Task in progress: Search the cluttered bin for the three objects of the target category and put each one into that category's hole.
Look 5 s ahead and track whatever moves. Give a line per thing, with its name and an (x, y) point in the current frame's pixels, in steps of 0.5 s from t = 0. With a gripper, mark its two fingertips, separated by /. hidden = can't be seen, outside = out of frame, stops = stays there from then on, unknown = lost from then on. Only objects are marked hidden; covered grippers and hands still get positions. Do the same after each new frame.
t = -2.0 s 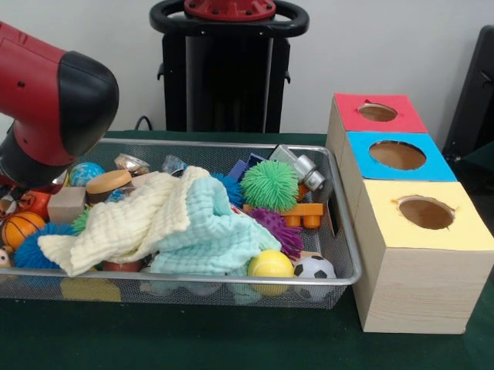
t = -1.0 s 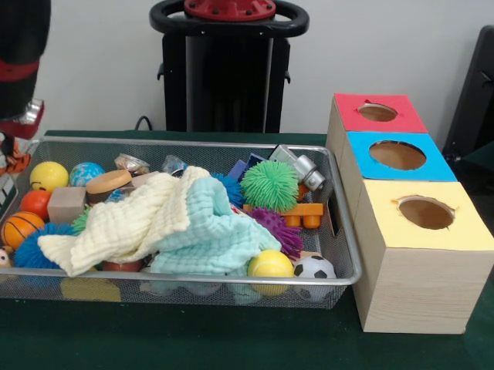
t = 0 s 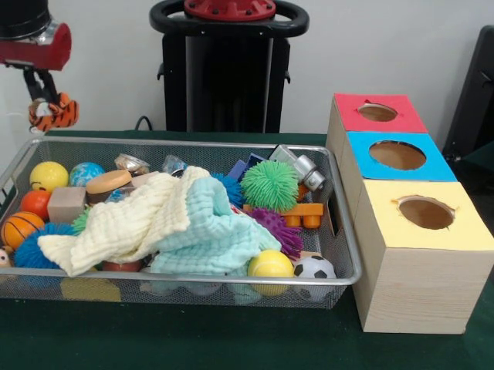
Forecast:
tiger plush toy: (53, 113) (101, 91) (173, 99) (247, 102) (285, 82) (316, 76) (343, 78) (359, 76) (364, 80) (366, 88) (370, 94)
gripper: (41, 107)/(41, 107) (90, 84)/(90, 84) (164, 95)/(164, 95) (244, 96)/(244, 96) (278, 73)/(278, 73) (310, 71)/(310, 71) (335, 73)/(335, 73) (352, 70)/(352, 70) (354, 74)/(354, 74) (357, 81)/(357, 81) (360, 89)/(360, 89)

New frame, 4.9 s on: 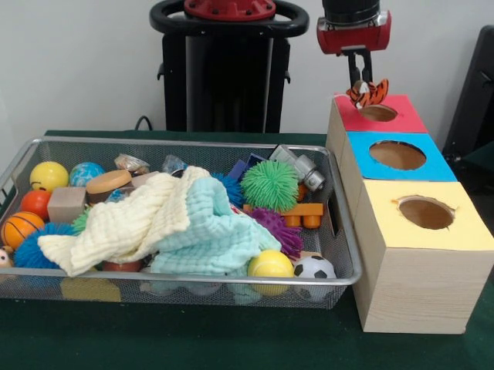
tiger plush toy: (368, 93) (375, 98) (377, 99) (380, 100) (385, 99) (394, 94) (396, 92) (396, 89) hidden hidden hidden
gripper: (359, 87)/(359, 87) (365, 92)/(365, 92) (370, 93)/(370, 93) (371, 94)/(371, 94) (381, 92)/(373, 93) (396, 89)/(371, 92) (397, 88)/(373, 92) (397, 86)/(372, 89) (386, 83)/(363, 85) (375, 83)/(351, 83) (352, 72)/(329, 72)

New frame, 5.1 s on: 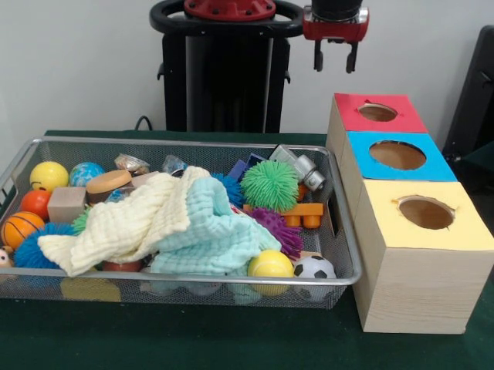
gripper: (341, 69)/(319, 69) (300, 84)/(276, 83) (274, 106)/(249, 104) (262, 119)/(237, 117) (231, 137)/(207, 134) (190, 160)/(165, 157) (171, 179)/(147, 176) (171, 181)/(147, 179) (171, 181)/(147, 178) (168, 175)/(143, 174) (152, 174)/(125, 172)

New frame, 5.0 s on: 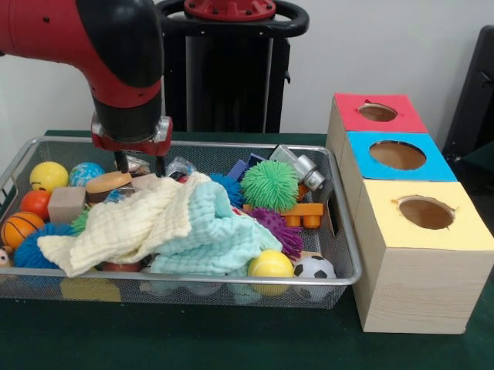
gripper: (152, 174)/(125, 172) (135, 189)/(106, 187) (109, 200)/(77, 197) (77, 199)/(44, 198) (56, 214)/(22, 214) (54, 220)/(19, 221) (56, 242)/(22, 243) (59, 249)/(25, 250) (72, 257)/(40, 259) (66, 260)/(34, 262) (63, 263)/(31, 265)

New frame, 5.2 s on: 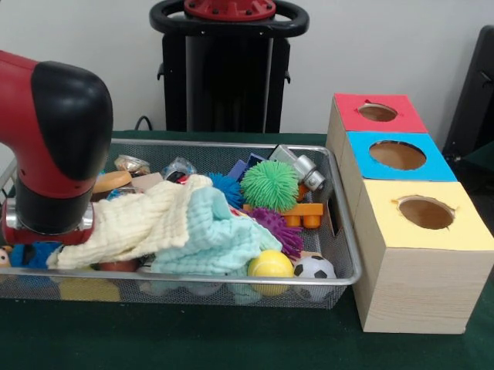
blue spiky ball with eyes: (43, 257) (42, 258) (42, 252) (38, 216) (30, 157) (40, 125) (66, 139) (109, 162) (132, 159) (137, 163) (154, 161)
cream cloth: (130, 224) (133, 226) (131, 225) (121, 221) (106, 209) (99, 203) (107, 208) (122, 212) (128, 205) (129, 201) (128, 199)
crushed clear plastic bottle: (120, 204) (120, 204) (120, 204) (119, 203) (116, 202) (111, 203) (114, 205) (122, 205) (128, 200) (126, 199) (123, 200)
gripper: (55, 265)/(29, 267) (45, 268)/(45, 268) (42, 260)/(42, 260) (32, 197)/(32, 197) (22, 137)/(22, 137) (44, 114)/(44, 114) (75, 145)/(75, 145) (128, 157)/(128, 157) (142, 157)/(142, 157) (160, 154)/(137, 155) (161, 151)/(134, 153)

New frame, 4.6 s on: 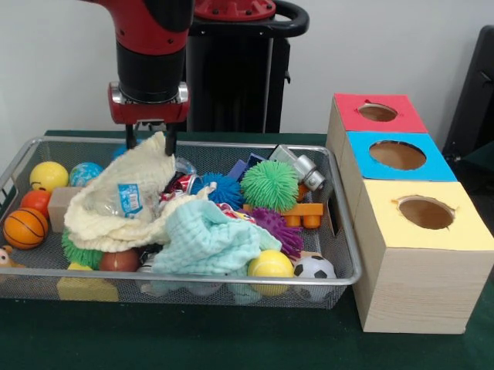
blue spiky ball with eyes: (140, 165) (160, 160) (166, 159) stops
cream cloth: (128, 198) (128, 199) (124, 205) (119, 215) (114, 224) (110, 230) stops
crushed clear plastic bottle: (123, 200) (122, 200) (122, 201) (118, 205) (106, 215) (90, 227) (82, 237) (79, 240) (80, 239) (77, 236) (74, 235)
gripper: (160, 154)/(137, 155) (161, 151)/(134, 153) (150, 159)/(122, 161) (133, 176)/(104, 177) (100, 193)/(69, 193) (77, 209)/(45, 209) (68, 222)/(35, 221) (43, 239)/(10, 239) (36, 249)/(3, 248) (27, 257)/outside (14, 258)/outside

